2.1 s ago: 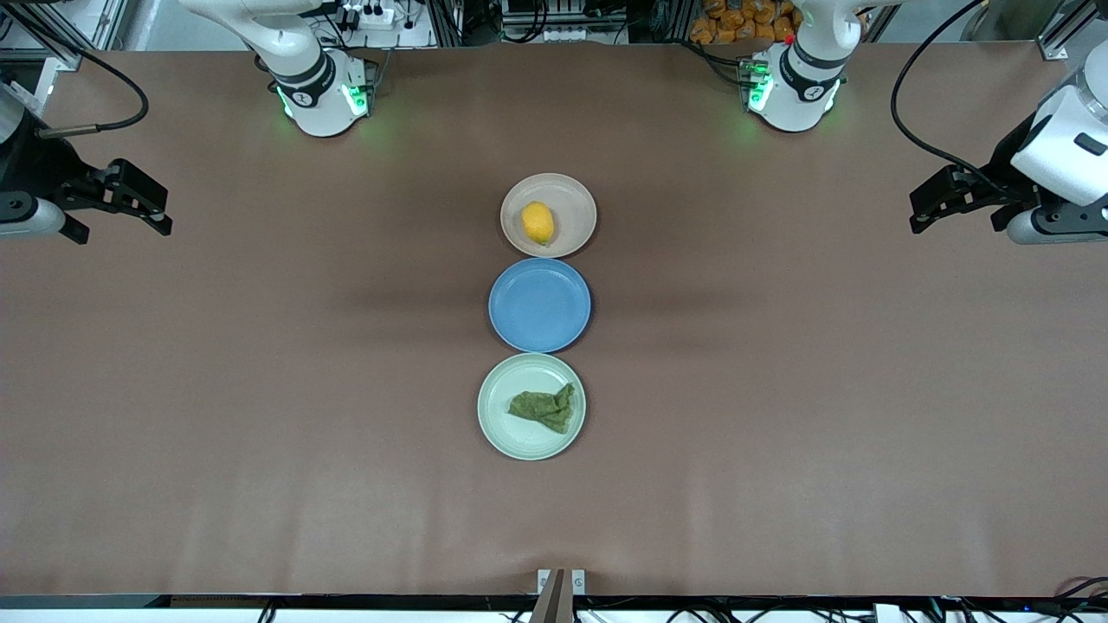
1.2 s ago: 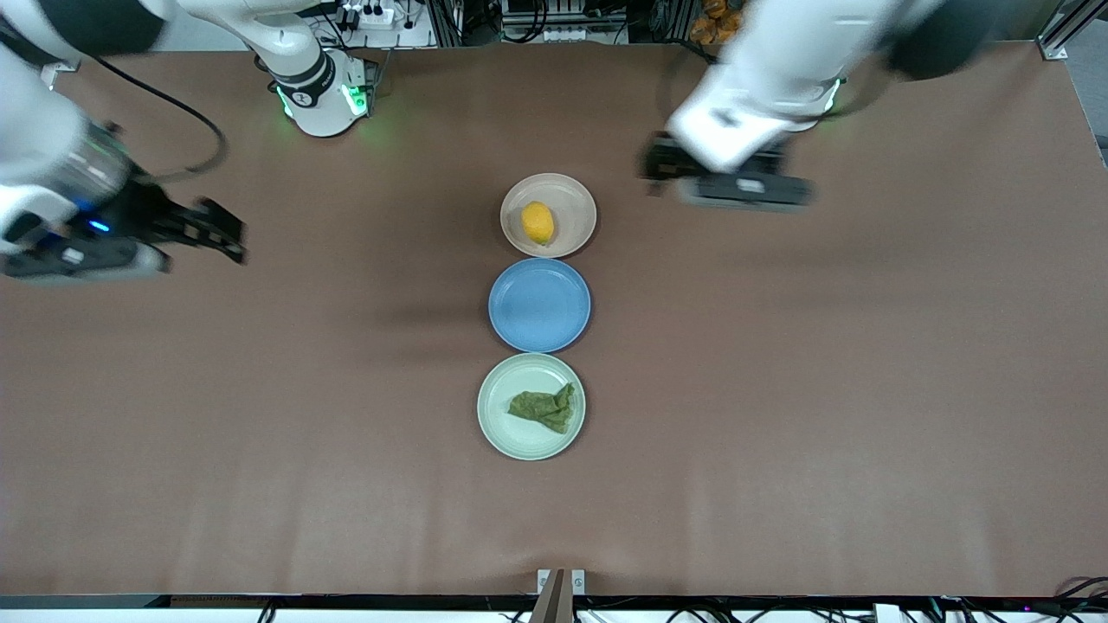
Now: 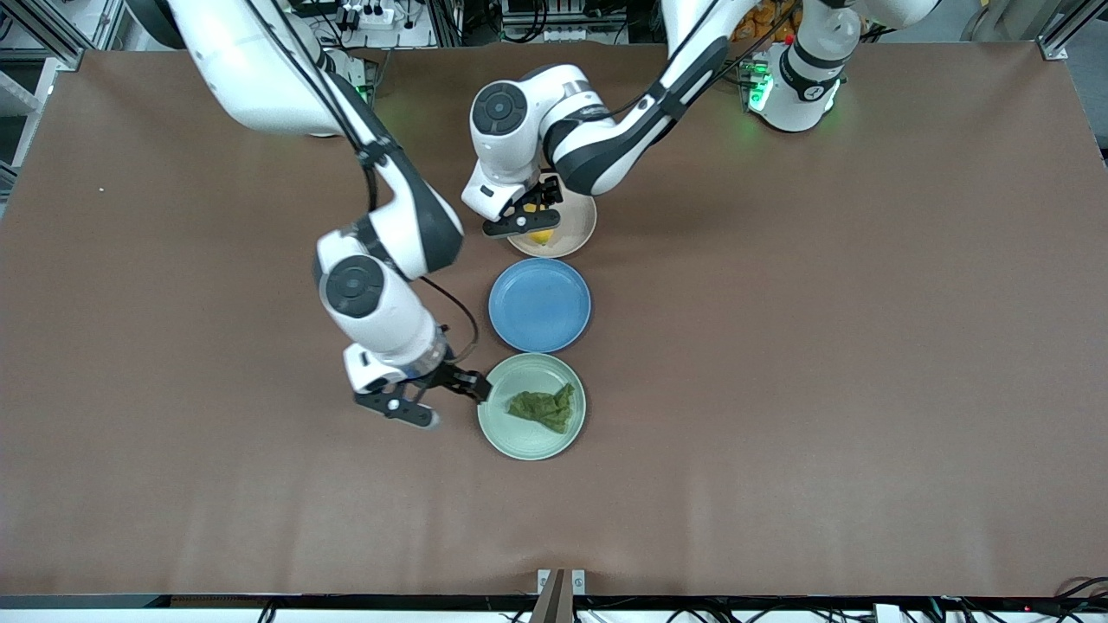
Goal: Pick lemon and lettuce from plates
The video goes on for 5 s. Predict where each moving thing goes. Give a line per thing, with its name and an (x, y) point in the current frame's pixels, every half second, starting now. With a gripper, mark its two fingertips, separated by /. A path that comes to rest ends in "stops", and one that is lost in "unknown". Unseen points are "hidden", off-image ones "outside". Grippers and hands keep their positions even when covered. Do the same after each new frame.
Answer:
yellow lemon: (538, 222) hidden hidden hidden hidden hidden (552, 213) (589, 211) (678, 245) (751, 297) (780, 343)
green lettuce leaf: (544, 407) (544, 407) (544, 407) (544, 407) (544, 407) (542, 406) (535, 405) (476, 403) (406, 394) (358, 379) (326, 365)
robot's left gripper: (496, 214)/(542, 206) (505, 219)/(548, 212) (512, 222)/(554, 216) (516, 224)/(555, 218) (523, 227)/(551, 222) (518, 231)/(547, 226) (530, 214)/(560, 207) (555, 205)/(588, 198) (653, 239)/(692, 235) (755, 300)/(793, 293) (783, 359)/(817, 350)
robot's right gripper: (431, 383)/(478, 398) (480, 388)/(525, 401) (500, 398)/(543, 409) (506, 398)/(548, 408) (515, 402)/(544, 409) (522, 403)/(536, 406) (521, 398)/(523, 398) (468, 395)/(470, 396) (405, 387)/(407, 387) (323, 374)/(328, 373) (302, 351)/(309, 349)

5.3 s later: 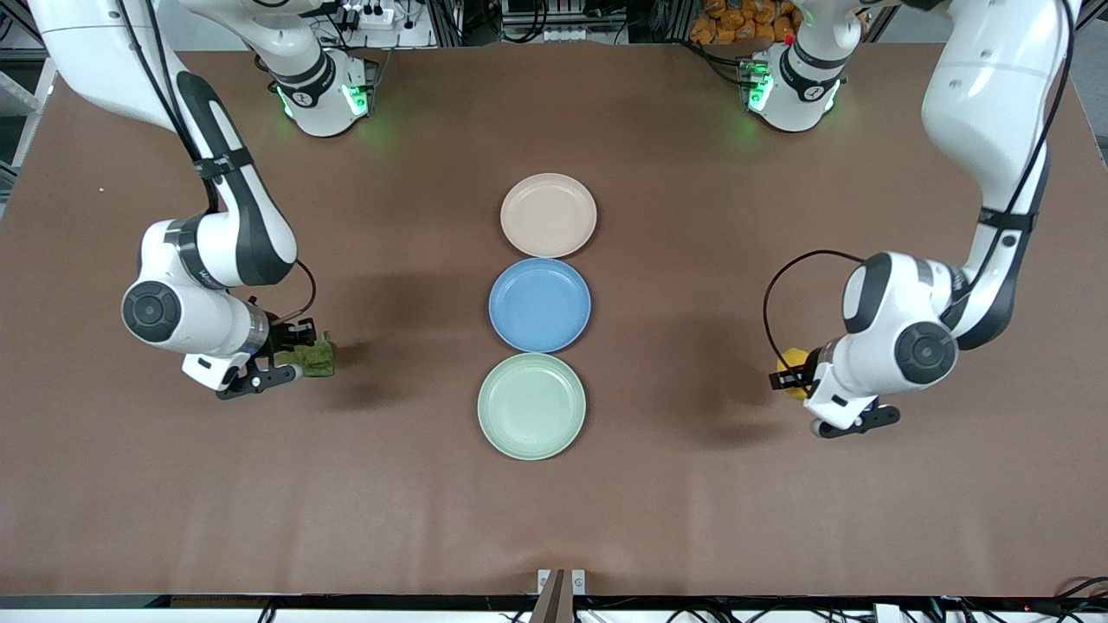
robot's left gripper: (778, 381)/(809, 374) (784, 384)/(816, 381) (783, 390)/(820, 389) (794, 407)/(844, 405) (833, 402)/(891, 399) (873, 369)/(940, 364) (901, 327)/(971, 320) (922, 285)/(997, 276) (931, 262)/(1008, 253) (935, 258)/(1009, 249) (931, 250)/(1005, 241)
robot's right gripper: (291, 345)/(308, 340) (259, 343)/(306, 329) (177, 327)/(233, 314) (110, 329)/(174, 318) (57, 299)/(128, 289) (65, 278)/(140, 267) stops

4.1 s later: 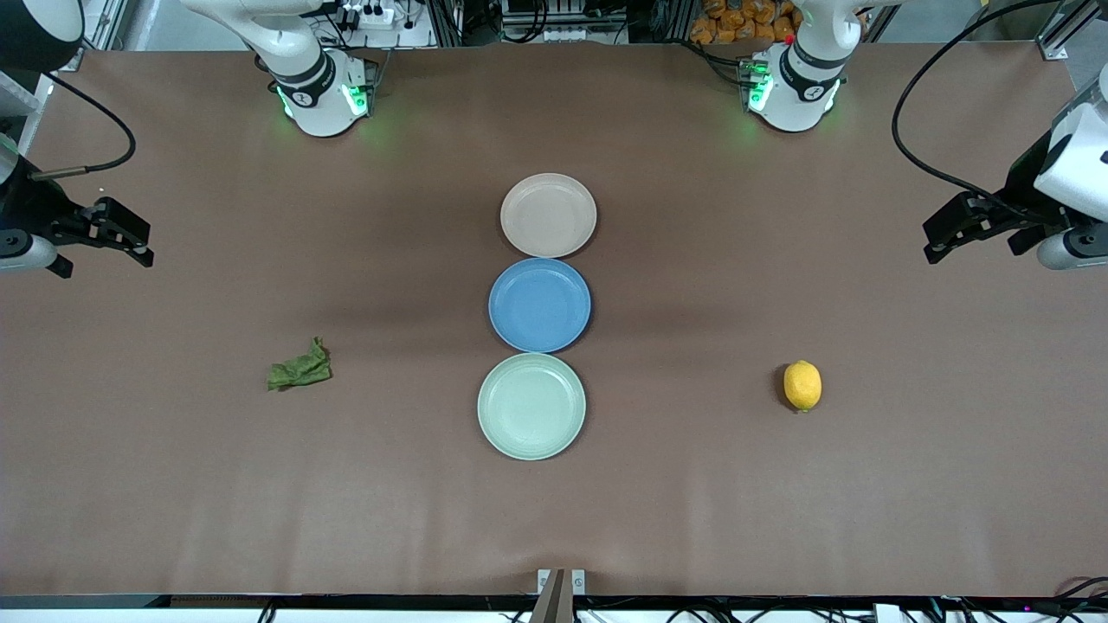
robot's left gripper: (931, 258)/(1008, 249) (934, 255)/(1008, 246) (931, 250)/(1004, 241) (930, 250)/(1004, 242) (937, 250)/(1012, 244) (942, 250)/(1017, 244) (942, 250)/(1016, 244) (941, 251)/(1016, 245) (938, 250)/(1013, 245) (951, 253)/(1026, 245) (960, 245)/(1033, 235)
robot's right gripper: (73, 271)/(148, 261) (71, 270)/(145, 261) (65, 269)/(140, 260) (64, 269)/(139, 260) (60, 268)/(136, 259) (59, 268)/(135, 259) (42, 267)/(121, 258) (29, 252)/(109, 245) (31, 246)/(111, 241) stops

